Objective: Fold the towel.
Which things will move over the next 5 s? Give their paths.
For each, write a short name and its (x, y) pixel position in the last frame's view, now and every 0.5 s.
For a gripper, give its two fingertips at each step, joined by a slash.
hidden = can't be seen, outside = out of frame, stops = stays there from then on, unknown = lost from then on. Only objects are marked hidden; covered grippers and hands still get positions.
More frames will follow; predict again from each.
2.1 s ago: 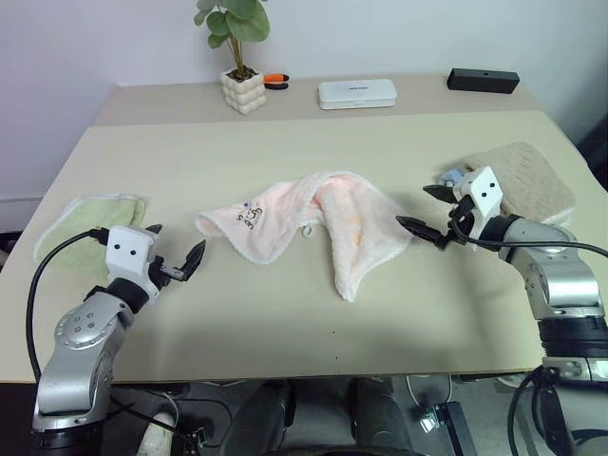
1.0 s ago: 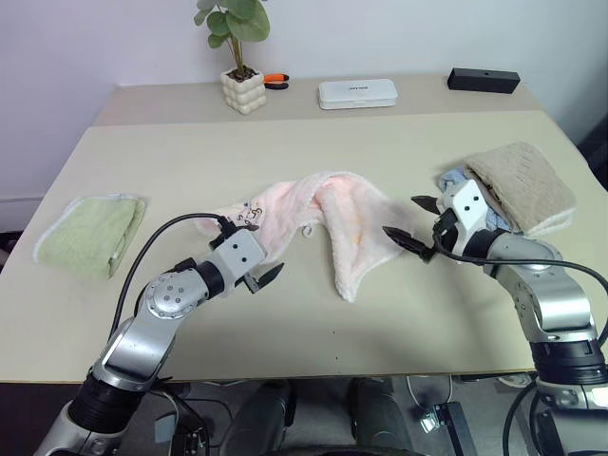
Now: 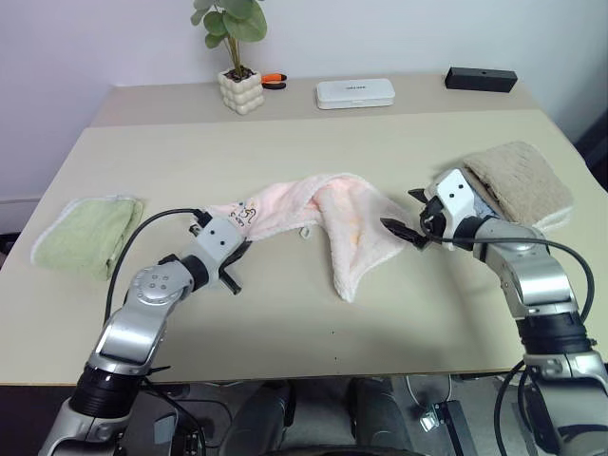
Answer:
pink towel: (318, 220) (318, 222) (312, 167) (298, 87) (294, 216) (291, 229) (291, 229) (289, 227) (288, 225) (290, 250) (299, 252)
left gripper: (248, 238)/(252, 241) (236, 244)/(239, 247) (200, 164)/(203, 167) (141, 44)/(143, 46) (173, 229)/(177, 234) (178, 267)/(190, 280) (187, 267)/(193, 273) (175, 268)/(180, 274) (164, 269)/(167, 272) (164, 283)/(168, 285) (179, 267)/(182, 269)
right gripper: (408, 191)/(380, 219) (413, 205)/(396, 218) (423, 143)/(420, 147) (452, 47)/(450, 51) (408, 211)/(405, 217) (405, 221)/(404, 228) (405, 219)/(403, 226) (412, 214)/(410, 221) (420, 206)/(418, 214) (422, 222)/(420, 230) (414, 208)/(412, 215)

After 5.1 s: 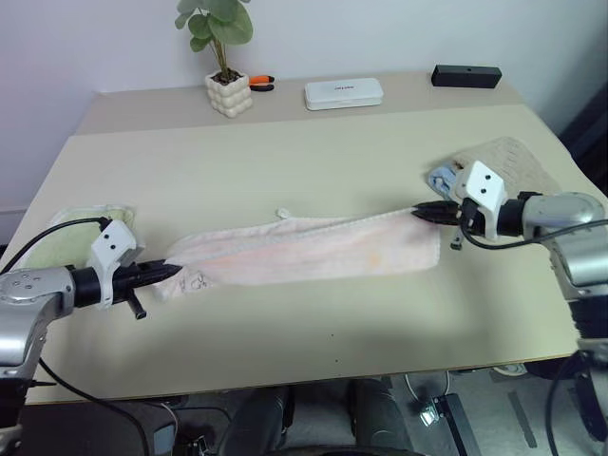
pink towel: (300, 252) (294, 247) (289, 248) (289, 247) (295, 246) (299, 245) (303, 244) (327, 244) (315, 249) (311, 250) (307, 251)
left gripper: (181, 265)/(183, 267) (179, 251)/(188, 258) (156, 228)/(181, 243) (150, 220)/(179, 232) (197, 225)/(222, 246) (247, 242)/(269, 270) (286, 257)/(305, 289) (289, 257)/(308, 288) (290, 257)/(310, 288) (291, 257)/(311, 287) (286, 257)/(307, 287)
right gripper: (413, 206)/(411, 213) (403, 194)/(398, 206) (414, 193)/(398, 218) (427, 213)/(403, 237) (419, 263)/(400, 262) (421, 254)/(411, 250) (428, 244)/(425, 238) (420, 239)/(416, 237) (360, 245)/(355, 248) (373, 211)/(359, 228) (360, 226)/(354, 233)

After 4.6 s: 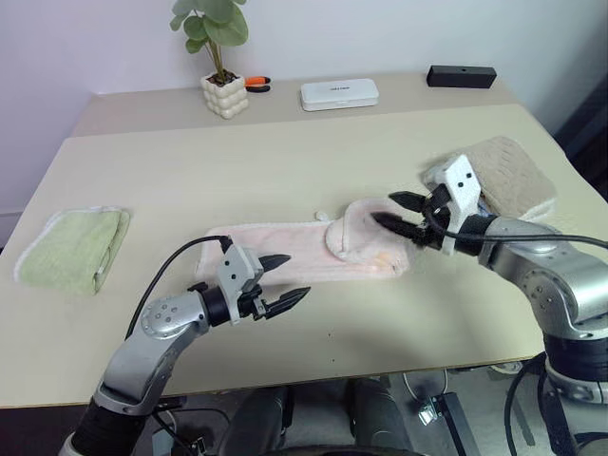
pink towel: (311, 250) (306, 252) (306, 252) (306, 252) (300, 248) (288, 241) (290, 243) (295, 247) (295, 248) (292, 249) (290, 250)
left gripper: (292, 256)/(312, 287) (284, 257)/(305, 287) (239, 255)/(267, 269) (231, 270)/(233, 278) (216, 254)/(218, 260) (227, 216)/(228, 220) (291, 230)/(293, 233) (306, 234)/(317, 244) (283, 221)/(290, 229) (275, 234)/(276, 237) (239, 227)/(256, 231)
right gripper: (388, 196)/(371, 214) (351, 237)/(349, 239) (358, 198)/(342, 227) (320, 218)/(313, 269) (321, 225)/(313, 276) (335, 227)/(325, 275) (350, 226)/(337, 271) (365, 218)/(350, 262) (337, 215)/(330, 234) (315, 230)/(313, 234) (331, 222)/(320, 249)

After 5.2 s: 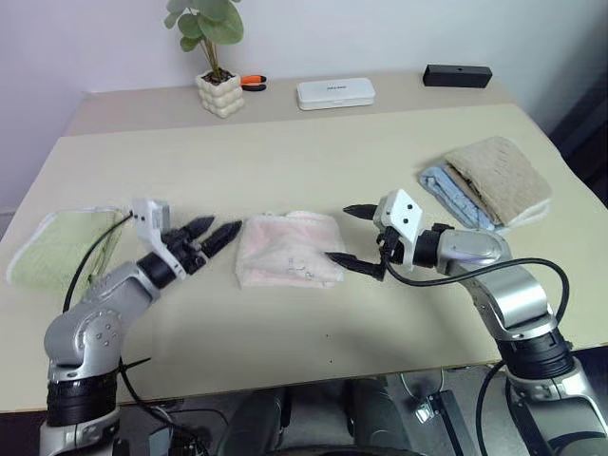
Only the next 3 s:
pink towel: (289, 250) (296, 249) (310, 249) (149, 233) (51, 227) (47, 234) (43, 238)
left gripper: (215, 217)/(242, 220) (274, 244)/(264, 259) (284, 254)/(280, 261) (138, 244)/(138, 250) (32, 247)/(36, 255) (75, 243)/(96, 257) (181, 215)/(222, 235)
right gripper: (342, 209)/(324, 253) (329, 229)/(316, 276) (330, 228)/(317, 276) (333, 227)/(321, 274) (338, 225)/(326, 272) (371, 216)/(354, 255) (415, 204)/(389, 233)

